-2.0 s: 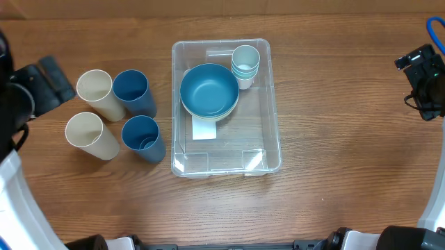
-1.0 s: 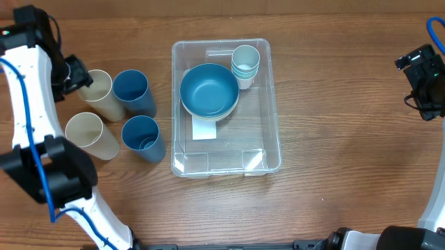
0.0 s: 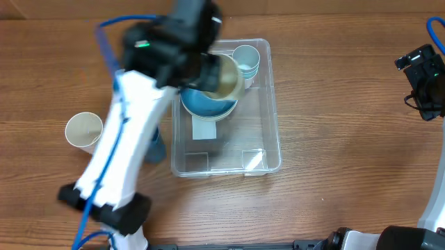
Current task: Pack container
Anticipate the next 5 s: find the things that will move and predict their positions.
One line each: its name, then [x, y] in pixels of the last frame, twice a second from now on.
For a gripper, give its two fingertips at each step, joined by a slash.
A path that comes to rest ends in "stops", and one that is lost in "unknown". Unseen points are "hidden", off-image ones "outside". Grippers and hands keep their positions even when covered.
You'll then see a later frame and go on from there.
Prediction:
tall cream cup: [222, 77] [245, 93] [255, 98] stops
tall cream cup: [92, 135] [92, 135] [92, 135] [92, 135] [92, 140] [190, 98] [245, 85] [256, 89] [256, 91] stops
tall blue cup: [135, 94] [135, 94] [135, 94] [135, 94] [135, 94] hidden [135, 94] [133, 83] [129, 66] [125, 49] [145, 59]
robot's left gripper: [201, 74]/[201, 74] [240, 95]/[240, 95] [187, 58]/[226, 66] [37, 137]/[75, 110] [80, 152]/[80, 152] [130, 68]/[130, 68] [236, 74]/[240, 76] [112, 58]/[155, 52] [104, 100]/[124, 92] [103, 80]/[103, 80] [180, 62]/[180, 62]

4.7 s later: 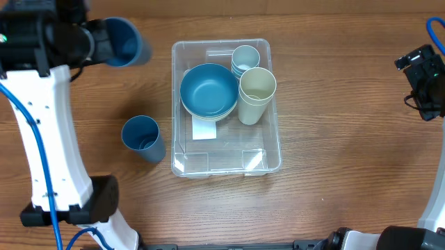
tall blue cup: [124, 42] [159, 70] [194, 97] [229, 124] [228, 124] [227, 124] [227, 124] [225, 125] stops
tall blue cup: [143, 139] [143, 139] [143, 139] [143, 139] [143, 139] [145, 139] [145, 131] [182, 127] [218, 123] [223, 121] [223, 121]
robot's left gripper: [103, 49]/[103, 49] [189, 78]/[189, 78] [207, 119]/[207, 120] [201, 114]/[223, 124] [130, 86]/[173, 89] [111, 140]/[142, 129] [128, 134]/[128, 134] [181, 100]/[181, 100] [189, 99]/[213, 105] [65, 87]/[110, 71] [66, 88]/[111, 71]
robot's right gripper: [403, 63]/[421, 99] [403, 63]/[421, 99] [403, 63]/[421, 99] [403, 63]/[421, 99] [403, 63]/[421, 99] [403, 63]/[421, 99] [403, 63]/[421, 99] [403, 63]/[421, 99] [403, 63]/[421, 99] [403, 63]/[421, 99] [387, 58]/[411, 92]

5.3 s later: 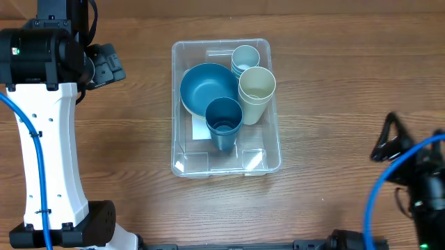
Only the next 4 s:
robot's left gripper: [66, 88]/[111, 71] [66, 88]/[111, 71] [66, 88]/[111, 71] [65, 88]/[111, 71] [76, 111]/[123, 103] [113, 162]/[150, 160] stops
robot's right gripper: [389, 113]/[433, 130] [310, 161]/[346, 154] [310, 158]/[343, 157] stops

